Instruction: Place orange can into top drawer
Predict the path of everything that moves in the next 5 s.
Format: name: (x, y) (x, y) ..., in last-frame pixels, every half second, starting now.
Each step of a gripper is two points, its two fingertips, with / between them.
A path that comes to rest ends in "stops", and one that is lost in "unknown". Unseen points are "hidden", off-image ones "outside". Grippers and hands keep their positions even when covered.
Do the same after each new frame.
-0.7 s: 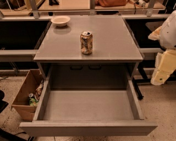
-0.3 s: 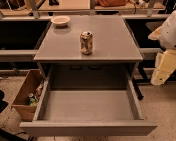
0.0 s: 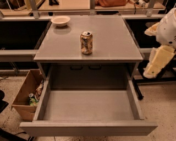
robot gripper: (147, 76)/(145, 33) (130, 58)/(137, 25) (116, 48)/(128, 22) (105, 43)/(118, 22) (97, 42)/(108, 22) (90, 42)/(100, 24) (83, 43)/(93, 25) (79, 42)/(85, 28) (79, 40)/(83, 30) (80, 39)/(82, 30) (79, 37)/(81, 28)

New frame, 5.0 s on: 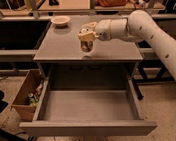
orange can: (86, 40) (88, 47) (92, 65) (98, 82) (99, 85) (91, 91) (85, 96) (85, 96) (86, 97) stops
robot gripper: (79, 37)/(81, 28) (78, 45)/(82, 33) (83, 63)/(86, 51) (89, 82)/(93, 69) (91, 85)/(95, 72) (84, 90)/(87, 79) (79, 96)/(80, 85) (79, 97)/(80, 86) (79, 101)/(81, 84) (80, 107)/(84, 80) (82, 107)/(83, 74)

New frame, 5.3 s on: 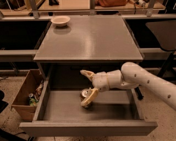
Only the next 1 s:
robot gripper: (82, 104)/(81, 72) (90, 96)/(81, 63) (101, 89)/(87, 54)

